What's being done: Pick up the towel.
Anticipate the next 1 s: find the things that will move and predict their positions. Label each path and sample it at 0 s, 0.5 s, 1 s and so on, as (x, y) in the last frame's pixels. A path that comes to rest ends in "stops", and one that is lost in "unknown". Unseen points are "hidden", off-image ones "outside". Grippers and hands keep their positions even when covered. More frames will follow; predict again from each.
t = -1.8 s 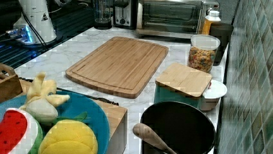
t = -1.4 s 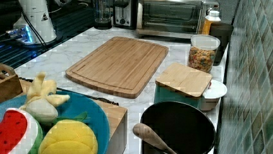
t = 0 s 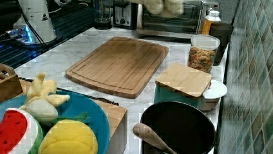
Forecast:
beige towel: (162, 6) (158, 9) (154, 12)

